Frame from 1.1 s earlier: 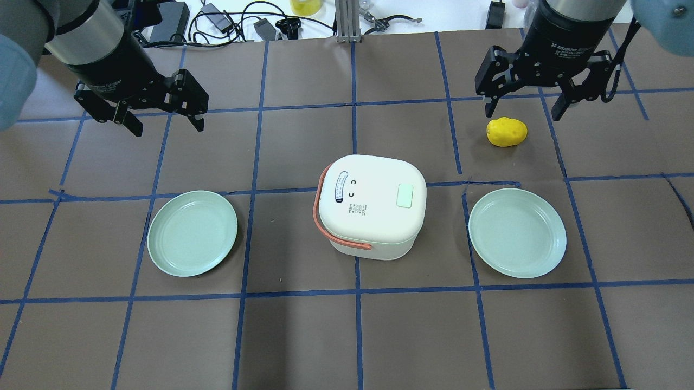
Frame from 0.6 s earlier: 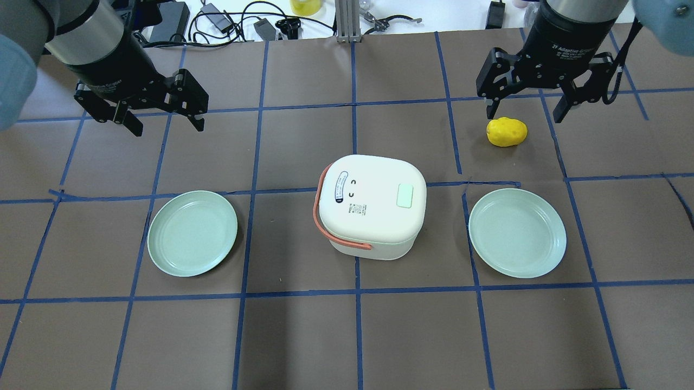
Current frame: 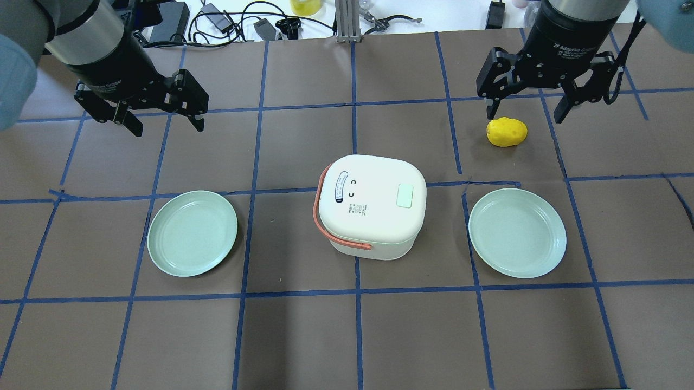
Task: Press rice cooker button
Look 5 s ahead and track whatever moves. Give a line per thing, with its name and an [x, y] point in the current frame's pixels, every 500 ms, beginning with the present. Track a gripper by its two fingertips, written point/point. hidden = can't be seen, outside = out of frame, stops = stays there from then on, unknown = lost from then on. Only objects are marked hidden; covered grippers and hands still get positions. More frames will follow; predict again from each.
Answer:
robot's right gripper: [492, 114]/[555, 118] [493, 116]/[556, 119] [493, 117]/[554, 121] [496, 127]/[517, 129] [469, 141]/[469, 141] [430, 160]/[430, 160] [414, 180]/[414, 180] [409, 191]/[409, 191] stops

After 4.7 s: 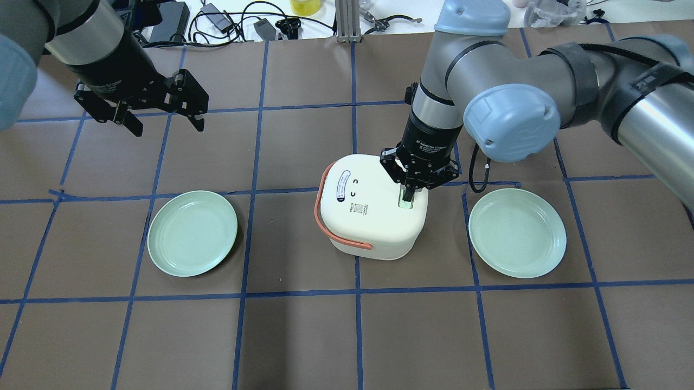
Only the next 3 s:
white rice cooker lid: [374, 198] [374, 195] [361, 178] [327, 165] stops
robot's right gripper: [408, 196]/[408, 196] [406, 184]/[406, 184] [417, 131]/[443, 136] [453, 97]/[513, 103] [518, 94]/[581, 96] [518, 99]/[582, 101] [507, 107]/[570, 108]

